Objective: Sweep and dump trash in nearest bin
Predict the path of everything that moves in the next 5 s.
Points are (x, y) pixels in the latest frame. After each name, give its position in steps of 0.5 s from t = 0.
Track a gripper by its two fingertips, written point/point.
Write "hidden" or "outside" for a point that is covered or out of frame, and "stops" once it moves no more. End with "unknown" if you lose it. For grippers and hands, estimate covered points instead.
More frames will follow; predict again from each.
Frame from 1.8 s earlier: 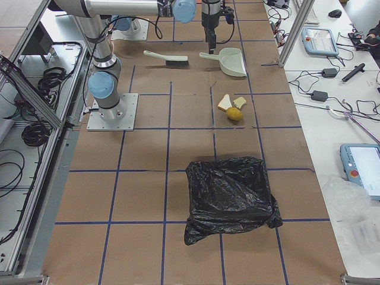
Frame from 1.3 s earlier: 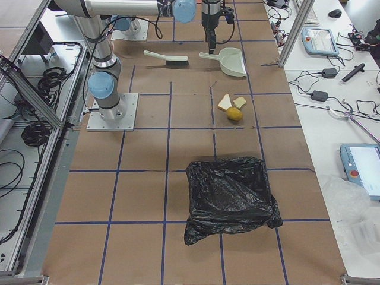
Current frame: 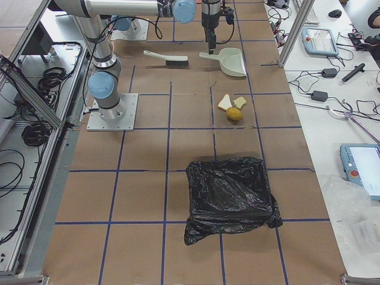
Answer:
robot's left gripper: outside outside/(204, 3) (195, 13)/(194, 22) (184, 27)/(183, 36) (173, 35)/(172, 43) (167, 43)/(166, 52) (163, 50)/(161, 58) (160, 53)/(159, 60) (159, 54)/(158, 60) (158, 56)/(158, 60) (157, 55)/(157, 57)

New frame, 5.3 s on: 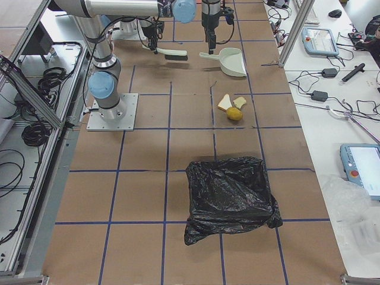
pale green hand brush: (168, 53) (174, 33) hidden hidden hidden hidden hidden (198, 2) stops
robot's left gripper: (157, 51)/(157, 53) (162, 30)/(162, 33) (172, 12)/(172, 15) (181, 1)/(182, 3) outside stops
robot's right gripper: (208, 43)/(211, 54) (208, 43)/(210, 54) (210, 42)/(214, 53) (218, 37)/(222, 47) (219, 38)/(223, 47) (217, 44)/(219, 52) (216, 50)/(218, 59) (214, 53)/(215, 62) (213, 53)/(213, 62) (213, 55)/(214, 62) (214, 57)/(215, 60)

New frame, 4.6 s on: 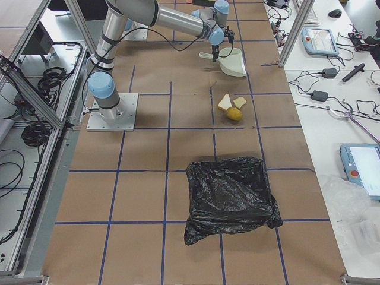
pale green hand brush: (198, 2) (198, 2) (198, 2) (198, 2) (198, 2) (198, 2) (198, 4) (200, 9) (202, 14) (212, 34) (220, 53)
pale green dustpan: (229, 61) (230, 59) (231, 56) (234, 63) (239, 79) (243, 96) (245, 110) (244, 123) (243, 136) stops
robot's left gripper: outside outside outside outside outside outside outside/(185, 0) (185, 1)/(185, 3) (189, 10)/(189, 12) (200, 28)/(200, 31) (207, 53)/(207, 56)
robot's right gripper: (213, 55)/(214, 62) (215, 56)/(215, 60) (216, 52)/(216, 55) (217, 51)/(219, 55) (222, 65)/(225, 69) (226, 92)/(231, 95) (231, 114)/(238, 117) (238, 137)/(245, 138) (243, 146)/(249, 146) stops

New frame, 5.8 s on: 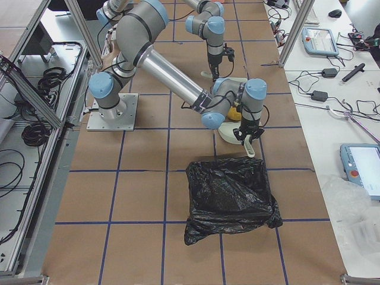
pale green hand brush: (227, 81) (227, 86) (227, 91) (227, 96) (228, 102) (228, 106) (228, 107) (225, 101) (222, 95) (221, 100) (220, 105)
round yellow food item: (235, 114) (235, 114) (235, 114) (234, 114) (234, 116) (233, 118) (232, 120) (231, 120) (231, 120) (230, 123) (230, 127)
small pale bread piece: (239, 102) (239, 102) (239, 103) (239, 104) (239, 110) (239, 113) stops
robot's left gripper: (214, 79)/(215, 81) (214, 82)/(215, 85) (214, 87)/(215, 90) (213, 92)/(214, 95) (216, 100)/(217, 102) (214, 105)/(216, 107) (214, 106)/(216, 108) (208, 91)/(210, 94) (211, 90)/(212, 94) (212, 101)/(213, 103) (208, 110)/(210, 112)

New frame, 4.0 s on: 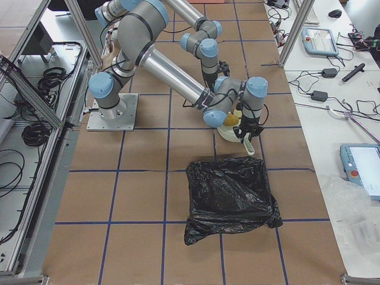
pale green hand brush: (222, 95) (221, 100) (220, 105) (220, 112) (221, 116) (224, 110) (223, 98) (216, 78) (201, 62) (178, 50) (168, 50)
pale green dustpan: (239, 132) (239, 132) (239, 132) (239, 132) (239, 132) (239, 131) (239, 128) (239, 124) (237, 116) (235, 106) (234, 115)
round yellow food item: (231, 120) (230, 124) (230, 127) (232, 128) (233, 129) (233, 128) (233, 126) (232, 121) (231, 114) (228, 105) (227, 114)
triangular bread slice: (225, 113) hidden hidden hidden (227, 124) (228, 123) (228, 120) (228, 115) (227, 108) (224, 97) (222, 106)
small pale bread piece: (239, 114) (239, 114) (239, 115) (239, 118) (240, 122) (240, 121) (240, 118) (240, 113) (240, 110) hidden hidden
robot's left gripper: (211, 91)/(212, 94) (211, 101)/(213, 104) (208, 110)/(210, 112) (211, 117)/(212, 119) (208, 120)/(209, 122) (209, 117)/(211, 119) (216, 104)/(217, 106) (207, 82)/(208, 85) (186, 63)/(187, 66) (164, 50)/(165, 53) (148, 49)/(149, 52)
robot's right gripper: (242, 142)/(248, 142) (242, 142)/(248, 142) (242, 142)/(248, 142) (242, 142)/(248, 142) (242, 142)/(248, 142) (242, 142)/(248, 141) (240, 140)/(246, 139) (239, 136)/(245, 136) (239, 128)/(245, 128) (235, 118)/(242, 118) (232, 125)/(239, 125)

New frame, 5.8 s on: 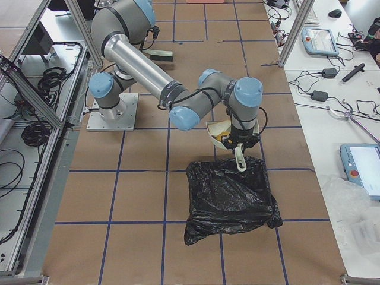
pale green dustpan: (233, 138) (230, 154) (227, 170) (226, 182) (233, 185) (235, 188) (234, 191) (233, 193) (233, 190) (233, 187) (232, 184)
round yellow food item: (225, 137) (223, 153) (220, 168) (221, 180) (231, 180) (235, 181) (234, 182) (233, 179) (230, 182) (227, 186) (224, 191)
triangular bread slice: (220, 128) (215, 142) (210, 157) (208, 170) (213, 174) (215, 179) (214, 182) (213, 183) (211, 182) (207, 180) (204, 179)
robot's left gripper: (140, 51)/(140, 54) (140, 53)/(140, 55) (141, 54)/(141, 57) (141, 56)/(141, 59) (141, 58)/(140, 60) (141, 58)/(140, 60) (141, 57)/(140, 62) (144, 54)/(142, 60) (155, 44)/(151, 52) (171, 19)/(168, 27) outside
robot's right gripper: (234, 153)/(242, 152) (230, 174)/(238, 173) (223, 191)/(232, 190) (224, 201)/(233, 201) (235, 197)/(245, 197) (238, 198)/(248, 198) (235, 200)/(245, 200) (235, 199)/(245, 199) (238, 194)/(248, 194) (238, 192)/(248, 192) (234, 183)/(245, 183)

